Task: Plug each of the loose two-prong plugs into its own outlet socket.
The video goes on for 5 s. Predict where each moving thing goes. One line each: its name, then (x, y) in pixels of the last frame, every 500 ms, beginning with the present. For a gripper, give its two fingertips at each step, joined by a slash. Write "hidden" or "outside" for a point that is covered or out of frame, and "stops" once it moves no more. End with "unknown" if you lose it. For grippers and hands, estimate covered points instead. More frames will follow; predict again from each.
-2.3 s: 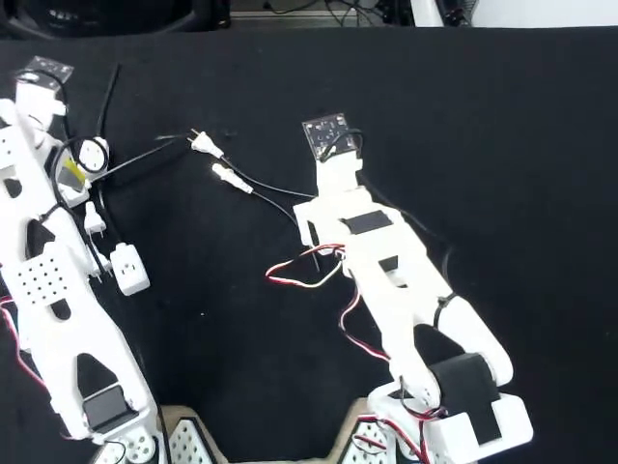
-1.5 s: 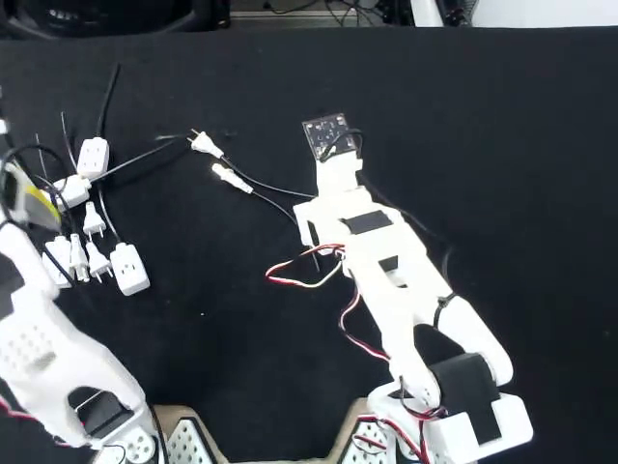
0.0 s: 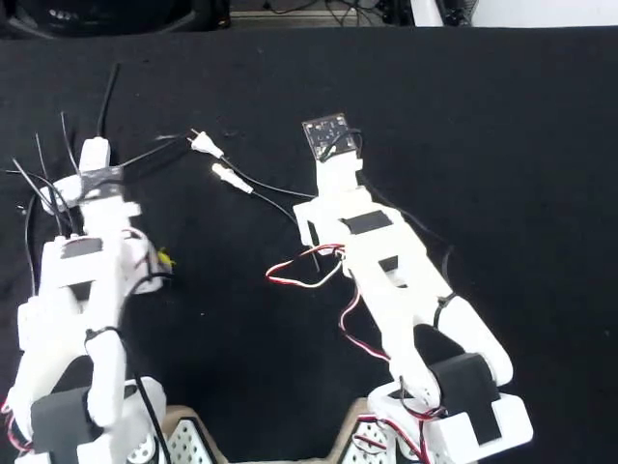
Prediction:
white outlet socket with black cord: (146, 269) (157, 265) (169, 261) (181, 257) (191, 258) (206, 258) (211, 258) (226, 259) (240, 260) (245, 264) (237, 275)
white outlet socket with black cord: (94, 158) (101, 156) (109, 155) (117, 154) stops
left gripper: (174, 263)/(124, 259) (176, 257)/(127, 254) (178, 251)/(130, 249) (181, 245)/(133, 244) (173, 239)/(124, 240) (190, 246)/(142, 245) (188, 236)/(140, 235) (206, 221)/(160, 218) (224, 206)/(179, 201) (221, 205)/(180, 202) (187, 227)/(152, 229)
right gripper: (319, 222)/(333, 216) (319, 222)/(333, 216) (319, 222)/(333, 216) (319, 222)/(333, 216) (319, 222)/(333, 216) (319, 222)/(333, 216) (319, 222)/(333, 216) (319, 222)/(333, 216) (319, 222)/(333, 216) (316, 226)/(331, 219) (310, 235)/(326, 226)

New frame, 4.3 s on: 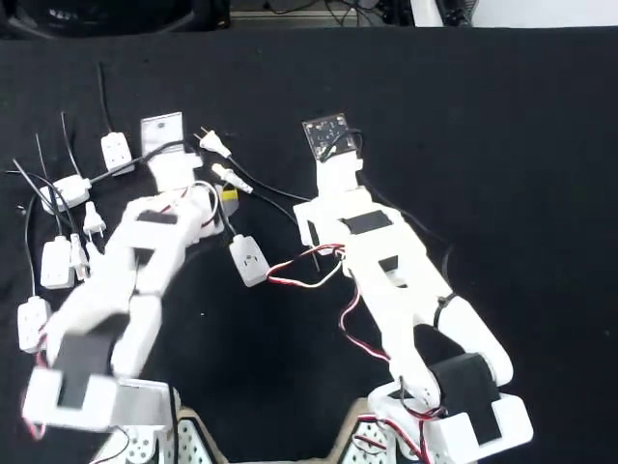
white outlet socket with black cord: (248, 260) (240, 271) (233, 282) (227, 288) (222, 294) (217, 305) hidden hidden hidden (243, 273) (243, 273)
left gripper: (235, 196)/(191, 191) (201, 218)/(163, 218) (167, 240)/(135, 245) (151, 237)/(115, 249) (141, 235)/(97, 249) (135, 247)/(94, 257) (133, 249)/(102, 256) (126, 250)/(108, 255) stops
right gripper: (319, 222)/(333, 216) (313, 231)/(328, 223) (307, 240)/(323, 231) (290, 255)/(308, 242) (250, 292)/(270, 268) (224, 317)/(243, 290) (218, 319)/(235, 293) (218, 314)/(234, 289) (239, 300)/(252, 273) (252, 278)/(265, 252) (236, 230)/(255, 210)

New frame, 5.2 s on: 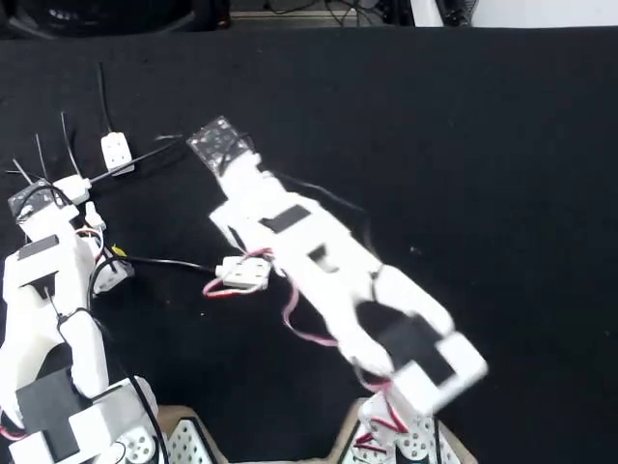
white two-prong plug with black cord: hidden hidden hidden (344, 233) hidden hidden hidden hidden (284, 210) (262, 231) (244, 243)
left gripper: (126, 253)/(112, 257) (126, 253)/(112, 257) (126, 253)/(112, 257) (126, 253)/(112, 257) (126, 253)/(113, 257) (128, 253)/(113, 257) (133, 245)/(115, 249) (146, 227)/(116, 230) (158, 208)/(117, 211) (177, 205)/(131, 205) (193, 207)/(144, 212)
right gripper: (230, 211)/(251, 192) (222, 188)/(241, 172) (230, 185)/(238, 175) (311, 224)/(320, 216) (341, 252)/(351, 244) (339, 273)/(348, 265) (329, 276)/(339, 267) (308, 250)/(319, 242) (287, 225)/(299, 216) (258, 236)/(270, 226) (239, 250)/(252, 239)

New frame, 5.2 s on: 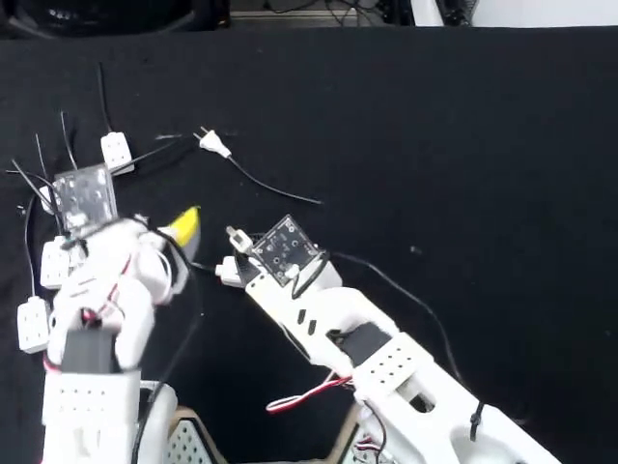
white two-prong plug with black cord: (241, 242) (242, 245) (243, 249) (241, 251) (241, 255) (241, 259) (255, 267) (278, 288) hidden hidden hidden
left gripper: (198, 207)/(147, 215) (220, 220)/(170, 221) (231, 228)/(183, 223) (230, 229)/(182, 223) (229, 228)/(181, 223) (229, 230)/(181, 225) (231, 241)/(185, 235) (186, 223)/(141, 231) (164, 217)/(120, 231) (151, 215)/(107, 233) (151, 215)/(107, 233)
right gripper: (237, 249)/(250, 238) (237, 252)/(250, 240) (236, 255)/(248, 244) (234, 257)/(247, 245) (234, 261)/(248, 250) (234, 264)/(248, 253) (233, 254)/(244, 245) (273, 289)/(283, 279) (283, 302)/(293, 291) (283, 306)/(294, 295) (273, 296)/(284, 284)

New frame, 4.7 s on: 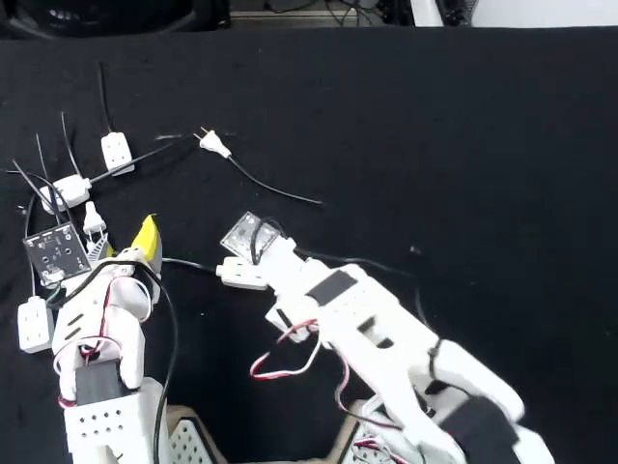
white two-prong plug with black cord: hidden hidden hidden (214, 253) hidden hidden (227, 264) (227, 259) (230, 266) (255, 258) (274, 261)
left gripper: (151, 215)/(107, 233) (151, 215)/(107, 233) (158, 216)/(114, 232) (192, 222)/(146, 229) (211, 228)/(164, 227) (209, 227)/(162, 225) (208, 225)/(159, 223) (206, 227)/(159, 225) (207, 228)/(160, 226) (200, 228)/(154, 230) (199, 232)/(154, 234)
right gripper: (282, 310)/(293, 299) (266, 286)/(277, 275) (237, 258)/(248, 246) (210, 260)/(221, 247) (211, 264)/(223, 252) (215, 267)/(227, 254) (219, 270)/(231, 256) (221, 266)/(234, 251) (226, 273)/(239, 259) (249, 264)/(261, 251) (265, 269)/(277, 257)

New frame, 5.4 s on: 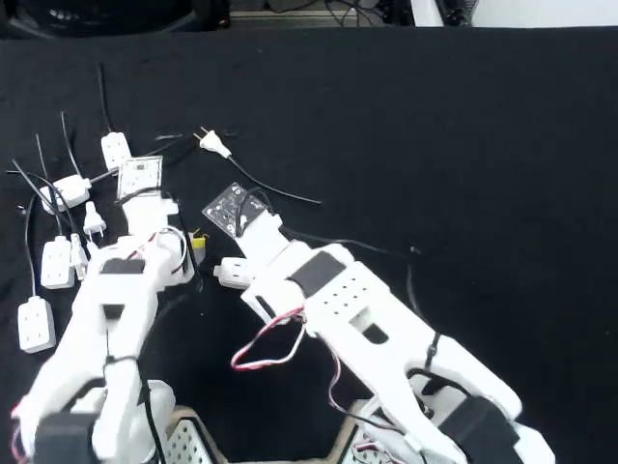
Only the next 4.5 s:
left gripper: (205, 238)/(168, 235) (207, 245)/(182, 246) (191, 243)/(163, 244) (175, 241)/(144, 243) (159, 239)/(126, 242) (160, 266)/(130, 267) (166, 271)/(137, 273) stops
right gripper: (256, 281)/(267, 270) (261, 271)/(272, 259) (263, 264)/(274, 253) (265, 258)/(276, 246) (267, 251)/(277, 240) (255, 263)/(266, 251) (246, 259)/(257, 247) (245, 258)/(256, 246) (245, 261)/(255, 250) (244, 265)/(255, 253)

